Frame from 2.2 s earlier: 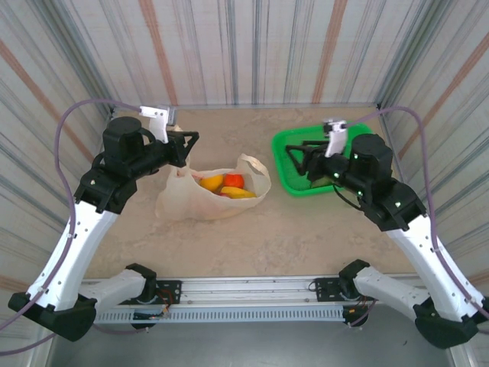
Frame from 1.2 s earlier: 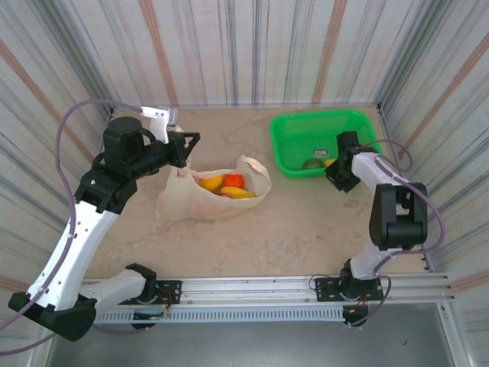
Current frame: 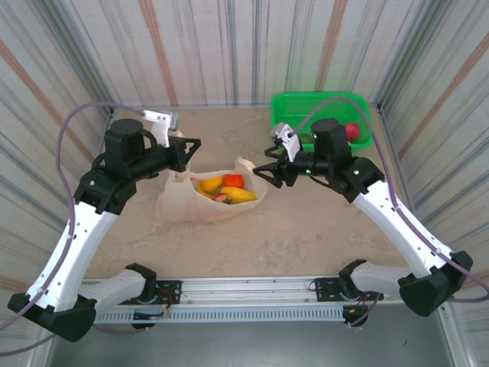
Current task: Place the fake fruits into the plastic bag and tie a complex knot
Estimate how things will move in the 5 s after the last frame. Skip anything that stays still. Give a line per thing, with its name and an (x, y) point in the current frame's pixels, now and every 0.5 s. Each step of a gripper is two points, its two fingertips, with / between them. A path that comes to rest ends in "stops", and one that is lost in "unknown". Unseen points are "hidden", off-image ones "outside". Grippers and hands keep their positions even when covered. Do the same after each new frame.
translucent plastic bag: (208, 195) (209, 188) (251, 174) (244, 170) (239, 167) (239, 171) (239, 174) (238, 176) stops
orange fruit: (234, 181) (233, 180) hidden hidden hidden (262, 169) stops
yellow lemon: (211, 183) (212, 182) hidden hidden hidden (241, 171) stops
yellow mango: (238, 195) (235, 193) (280, 205) (266, 199) (256, 194) (254, 190) stops
red fruit with green stem: (222, 200) (221, 199) hidden hidden hidden (228, 172) stops
robot's left gripper: (199, 143)/(199, 143) (198, 135)/(198, 135) (197, 109)/(197, 109) (203, 116)/(203, 116) (201, 107)/(201, 107) (215, 121)/(215, 121) (218, 126)/(222, 127) (216, 126)/(221, 130) (215, 133)/(224, 138) (202, 143)/(212, 150) (203, 144)/(211, 150)
robot's right gripper: (255, 172)/(265, 154) (254, 151)/(254, 151) (279, 115)/(279, 115) (283, 122)/(283, 122) (280, 101)/(280, 101) (275, 119)/(289, 110) (262, 122)/(278, 107) (258, 121)/(271, 111) (240, 144)/(247, 137) (238, 144)/(245, 136) (222, 128)/(234, 120)

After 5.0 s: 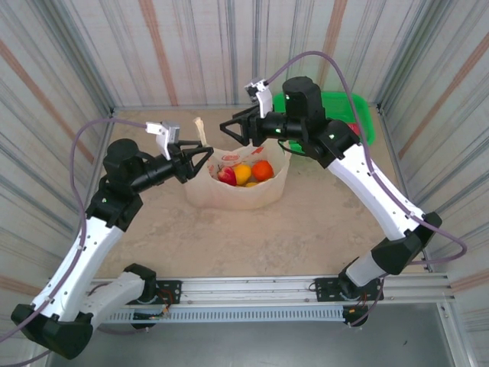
yellow mango: (254, 188) (254, 188) (254, 188) (254, 188) hidden hidden hidden hidden hidden hidden (244, 207)
robot's left gripper: (203, 144)/(211, 150) (204, 143)/(208, 146) (204, 143)/(209, 146) (188, 144)/(200, 150) (197, 144)/(215, 156) (212, 140)/(224, 155) (224, 147)/(230, 157) (225, 152)/(226, 154) (224, 152)/(225, 152) (225, 153)/(225, 153) (214, 137)/(214, 137)
robot's right gripper: (222, 128)/(233, 120) (199, 130)/(211, 122) (195, 128)/(202, 125) (196, 127)/(196, 127) (197, 133)/(197, 133) (200, 133)/(200, 133) (203, 135)/(203, 135) (208, 127)/(208, 127) (227, 124)/(227, 124) (231, 117)/(237, 113) (276, 136)/(288, 117)

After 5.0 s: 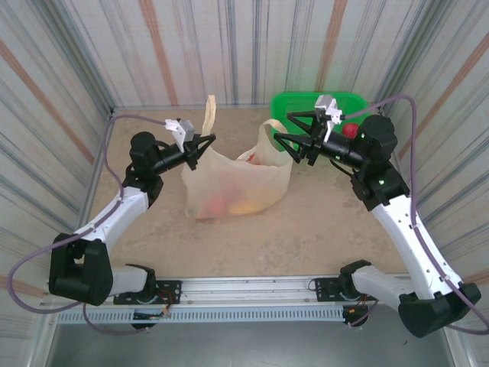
translucent plastic bag: (235, 178) (234, 177) (234, 183) (234, 188) (233, 189) (232, 191) (231, 192) (231, 192) (234, 192) (239, 192) (244, 191)
orange fruit: hidden (256, 174) hidden hidden hidden (258, 196) (258, 196) (258, 196) (258, 196) hidden hidden
yellow mango: (244, 207) (242, 206) (240, 215) (238, 222) hidden hidden hidden hidden hidden hidden (254, 221)
robot's left gripper: (214, 137)/(214, 137) (215, 136)/(215, 136) (218, 138)/(218, 138) (217, 138)/(217, 138) (218, 138)/(218, 138) (218, 139)/(218, 139) (218, 139)/(218, 139) (218, 139)/(218, 139) (219, 140)/(219, 140) (219, 139)/(219, 139) (228, 149)/(228, 149)
robot's right gripper: (276, 135)/(287, 117) (277, 131)/(284, 125) (274, 124)/(274, 124) (265, 134)/(265, 134) (273, 152)/(287, 132) (276, 175)/(285, 151) (268, 158)/(278, 134) (264, 170)/(267, 150) (259, 182)/(264, 161) (255, 163)/(255, 163) (255, 148)/(255, 148)

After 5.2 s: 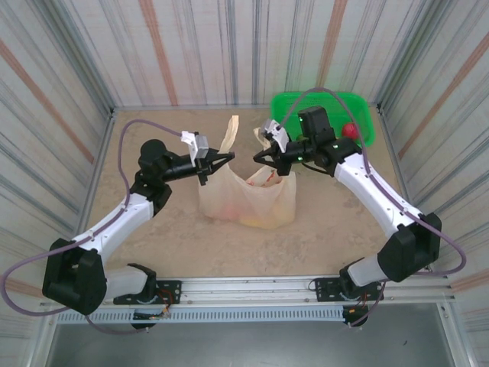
translucent plastic bag: (246, 191) (246, 193) (247, 193) (248, 193) (248, 192) (246, 194) (243, 198) (241, 201) stops
orange fruit: hidden hidden hidden hidden (274, 192) (269, 194) hidden hidden (264, 197) stops
robot's left gripper: (233, 155)/(233, 155) (233, 153)/(233, 153) (232, 152)/(232, 152) (232, 152)/(232, 152) (232, 152)/(232, 152) (247, 154)/(247, 154) (249, 165)/(249, 165) (250, 164)/(250, 164) (249, 161)/(250, 164) (247, 158)/(250, 164) (241, 158)/(244, 164)
robot's right gripper: (255, 160)/(255, 160) (253, 172)/(254, 170) (271, 164)/(273, 158) (275, 165)/(279, 157) (279, 160)/(279, 160) (259, 161)/(259, 161) (254, 159)/(254, 159) (248, 162)/(248, 162) (247, 164)/(247, 164) (247, 164)/(247, 164) (253, 158)/(253, 158)

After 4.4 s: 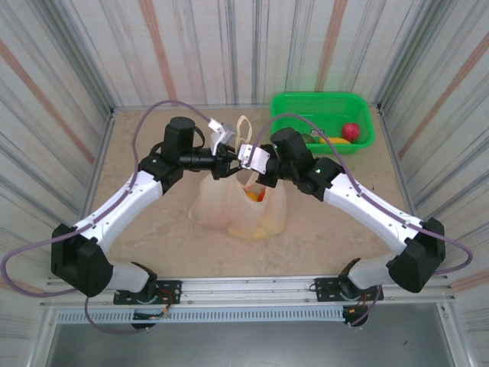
robot's left gripper: (247, 158)/(250, 164) (244, 157)/(247, 162) (238, 164)/(238, 164) (230, 169)/(234, 178) (214, 165)/(223, 179) (203, 166)/(215, 181) (204, 172)/(209, 179) (219, 171)/(219, 171) (230, 177)/(230, 177) (227, 173)/(231, 180) (228, 173)/(230, 177)
robot's right gripper: (247, 164)/(247, 164) (249, 160)/(249, 160) (258, 157)/(258, 157) (257, 159)/(257, 159) (260, 159)/(260, 159) (259, 158)/(259, 158) (259, 158)/(259, 158) (238, 173)/(238, 173) (230, 172)/(230, 172) (231, 175)/(231, 175) (230, 176)/(230, 176)

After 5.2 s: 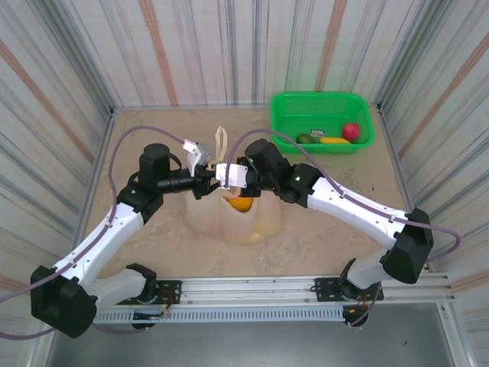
robot's right gripper: (229, 176)/(229, 176) (227, 178)/(227, 178) (226, 175)/(226, 175) (225, 180)/(227, 172) (250, 165)/(258, 149) (232, 146)/(237, 133) (234, 145)/(234, 145) (242, 182)/(242, 182) (236, 187)/(236, 187) (238, 178)/(238, 178) (234, 185)/(234, 185)

